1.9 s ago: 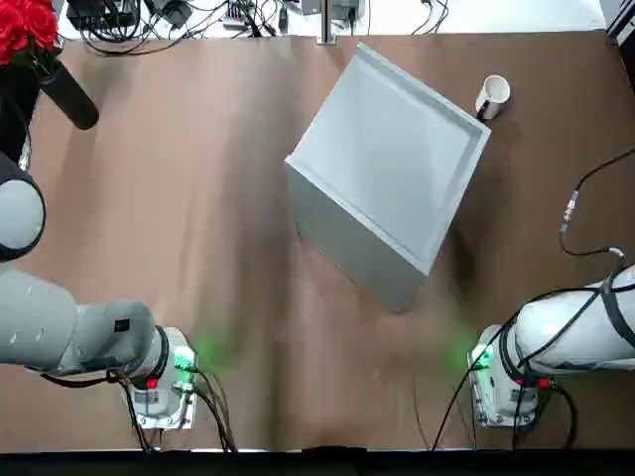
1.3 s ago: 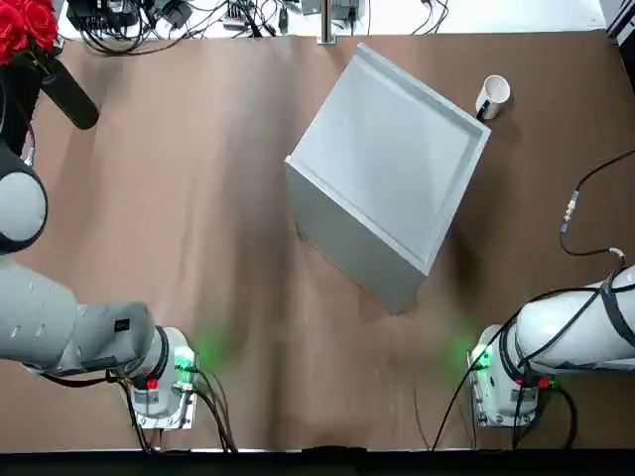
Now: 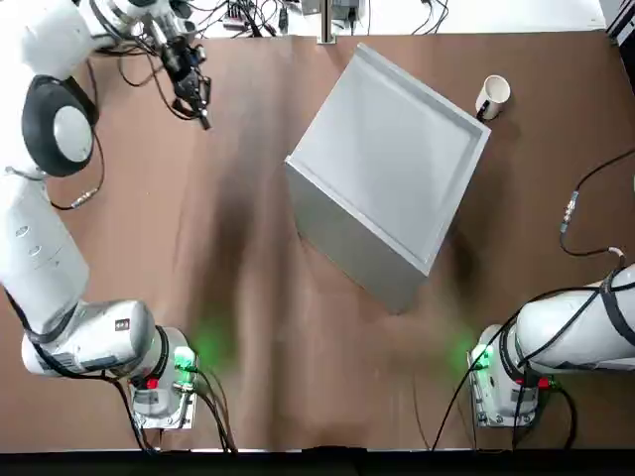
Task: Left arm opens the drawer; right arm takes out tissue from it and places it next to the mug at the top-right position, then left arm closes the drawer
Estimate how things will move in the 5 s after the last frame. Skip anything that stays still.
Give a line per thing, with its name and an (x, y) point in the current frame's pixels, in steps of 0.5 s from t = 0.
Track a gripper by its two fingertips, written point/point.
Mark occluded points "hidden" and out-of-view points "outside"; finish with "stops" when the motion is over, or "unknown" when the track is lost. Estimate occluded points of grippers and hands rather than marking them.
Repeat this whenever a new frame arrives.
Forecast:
left gripper: (204, 128)/(208, 126) (261, 123)/(265, 121) (295, 123)/(298, 120) (307, 134)/(312, 129) (309, 145)/(324, 127) (309, 150)/(325, 131) (309, 154)/(327, 134) (311, 159)/(330, 138) stops

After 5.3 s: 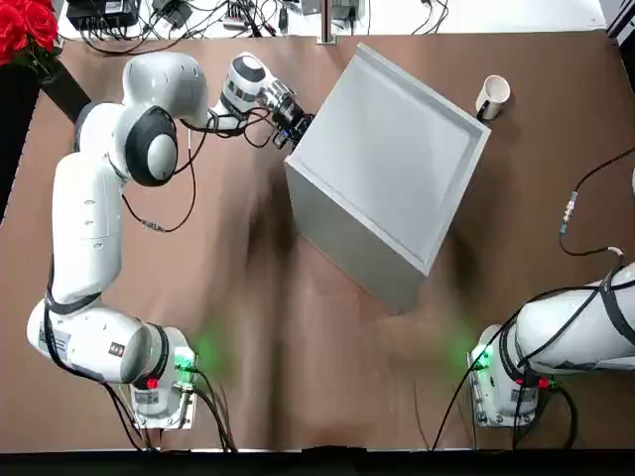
wooden drawer with grey front: hidden hidden hidden hidden (352, 150) (332, 137) (316, 128) (308, 125) (301, 122) stops
green and yellow tissue pack: hidden hidden hidden hidden hidden (321, 108) (317, 107) (309, 105) (302, 102) stops
left gripper: (309, 160)/(326, 141) (314, 155)/(321, 148) (315, 155)/(320, 149) (313, 154)/(318, 148) (308, 149)/(313, 143) (285, 132)/(290, 126) (266, 121)/(271, 115) (257, 120)/(262, 114) (248, 119)/(253, 113) outside outside

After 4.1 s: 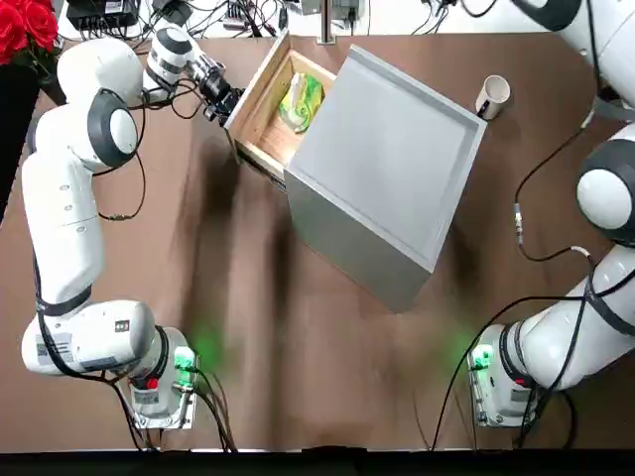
green and yellow tissue pack: (301, 102) (301, 102) (301, 102) (301, 102) (301, 102) (301, 102) (301, 103) (303, 102) (302, 89) (304, 65) (328, 25)
left gripper: (247, 119)/(252, 113) outside outside outside outside outside outside outside outside outside (175, 67)/(180, 65)
right gripper: outside outside outside (306, 53)/(336, 66) (299, 73)/(328, 86) (293, 92)/(320, 105) (295, 97)/(316, 108) (299, 99)/(311, 106) (298, 84)/(311, 91) (299, 59)/(312, 65) (303, 32)/(316, 38)

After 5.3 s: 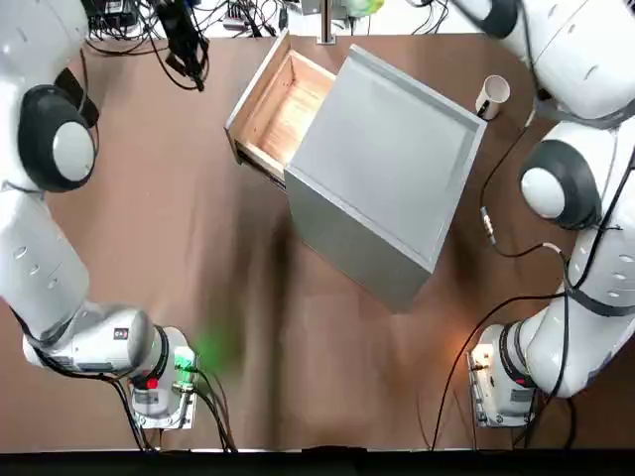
wooden drawer with grey front: (300, 122) (300, 122) (300, 122) (314, 132) (331, 143) (344, 152) hidden hidden hidden hidden hidden
green and yellow tissue pack: (362, 2) (408, 28) (453, 53) (456, 66) (451, 78) (447, 87) stops
left gripper: (198, 90)/(203, 88) (221, 86)/(225, 84) (244, 82)/(247, 79) (264, 91)/(267, 88) (283, 101)/(287, 98) (301, 111)/(305, 108) (314, 116)/(317, 113) (295, 100)/(299, 97) (255, 70)/(259, 68) (215, 41)/(219, 39) outside
right gripper: outside outside (456, 49)/(469, 53) (450, 59)/(466, 63) (443, 71)/(462, 75) (444, 71)/(466, 74) (473, 25)/(502, 23) outside outside outside outside

